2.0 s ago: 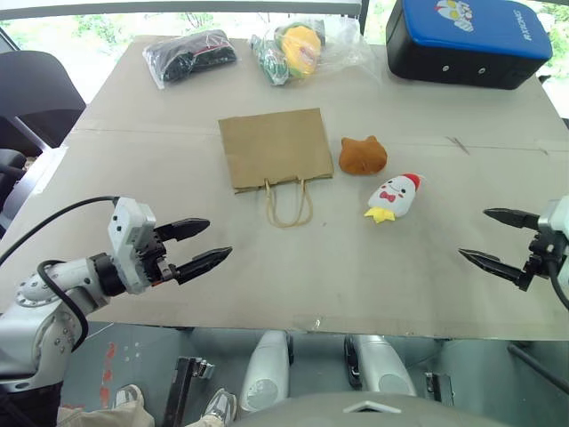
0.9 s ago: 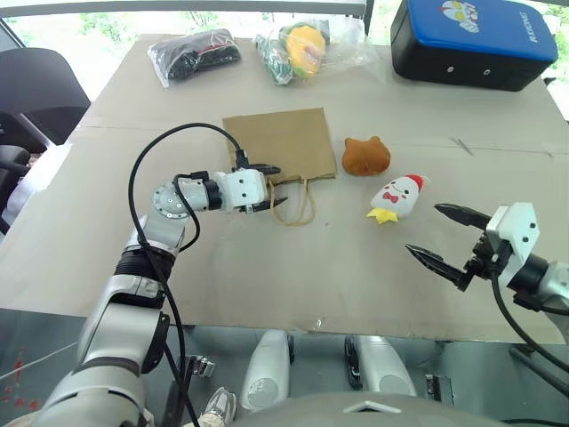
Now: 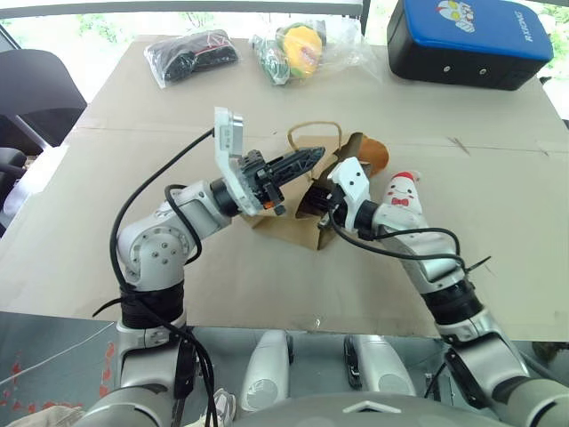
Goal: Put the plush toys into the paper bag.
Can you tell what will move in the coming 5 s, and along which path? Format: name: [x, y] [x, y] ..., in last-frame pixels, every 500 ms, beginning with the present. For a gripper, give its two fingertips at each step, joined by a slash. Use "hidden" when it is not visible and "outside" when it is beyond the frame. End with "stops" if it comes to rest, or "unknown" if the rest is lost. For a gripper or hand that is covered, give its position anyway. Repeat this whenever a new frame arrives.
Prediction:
brown paper bag: [300, 191] [293, 180] [293, 183] [293, 178] [295, 174] [297, 170] [301, 171] [284, 170] [270, 160] [285, 168] [294, 171]
white chicken plush toy: [402, 197] [394, 197] [396, 198] [395, 186] [389, 158] [383, 130] [319, 174] [283, 177] [267, 175] [280, 176] hidden
brown bear plush toy: [365, 157] [364, 157] [364, 159] [365, 160] [365, 160] [365, 161] [367, 160] [369, 159] [362, 153] [359, 115] [327, 147]
left gripper: [324, 148]/[325, 151] [280, 109]/[283, 112] [269, 117]/[272, 120] [269, 116]/[272, 119] [276, 112]/[279, 115] [283, 108]/[286, 112] [288, 100]/[290, 104] [257, 104]/[259, 107] [229, 95]/[233, 98] [260, 100]/[263, 103] [289, 98]/[292, 102]
right gripper: [298, 196]/[296, 200] [286, 201]/[284, 206] [306, 200]/[295, 219] [327, 178]/[310, 206] [350, 155]/[337, 172] [372, 132]/[364, 139] [325, 175]/[315, 186] [331, 167]/[312, 195] [358, 140]/[353, 163] [363, 109]/[357, 131] [319, 142]/[314, 160]

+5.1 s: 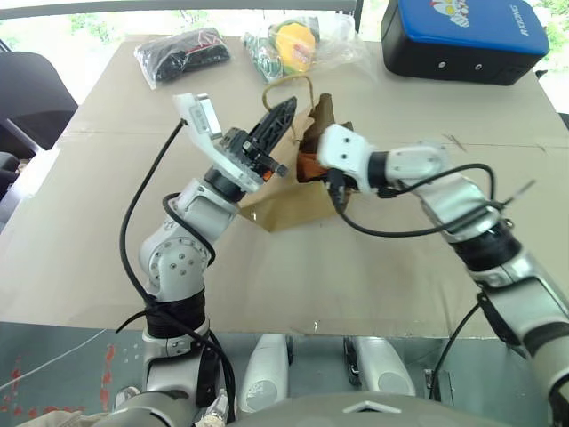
brown paper bag: [295, 171] [291, 166] [291, 167] [294, 164] [308, 157] [296, 174] [293, 174] [291, 175] [293, 171] [299, 173] [315, 183]
white chicken plush toy: hidden hidden hidden hidden [324, 158] hidden hidden [290, 182] hidden hidden hidden
brown bear plush toy: [317, 163] [304, 180] [303, 180] [308, 178] [326, 167] [304, 169] [301, 163] [298, 157] [292, 154] hidden hidden
left gripper: [294, 97]/[297, 101] [283, 104]/[285, 108] [276, 102]/[279, 106] [272, 99]/[275, 102] [248, 102]/[256, 107] [246, 142]/[273, 156] [222, 165]/[247, 178] [197, 187]/[220, 199] [248, 185]/[282, 199] [256, 177]/[274, 183] [272, 176]/[275, 178]
right gripper: [304, 157]/[300, 174] [336, 144]/[321, 175] [362, 148]/[348, 172] [347, 151]/[344, 154] [343, 82]/[337, 92] [392, 141]/[378, 164] [347, 174]/[339, 189] [302, 207]/[300, 214] [287, 210]/[286, 218] [350, 194]/[343, 210] [441, 180]/[426, 215]

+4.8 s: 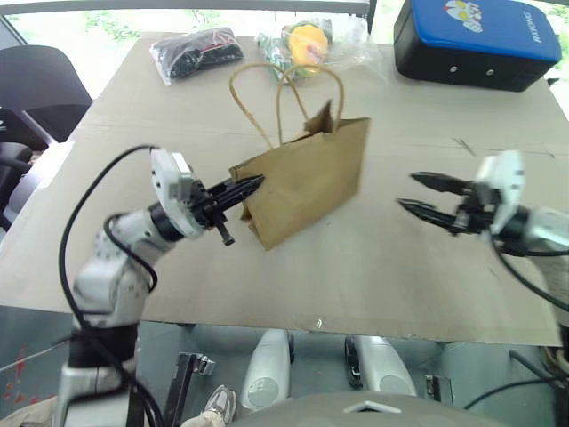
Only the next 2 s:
brown paper bag: [304, 176] [331, 193] [331, 196] [326, 194] [324, 194]
left gripper: [262, 175]/[265, 178] [287, 176]/[290, 179] [290, 179]/[293, 181] [261, 158]/[267, 182] [240, 154]/[251, 183]
right gripper: [409, 175]/[397, 200] [490, 188]/[469, 238] [493, 190]/[469, 244] [483, 198]/[460, 249] [475, 201]/[454, 252]

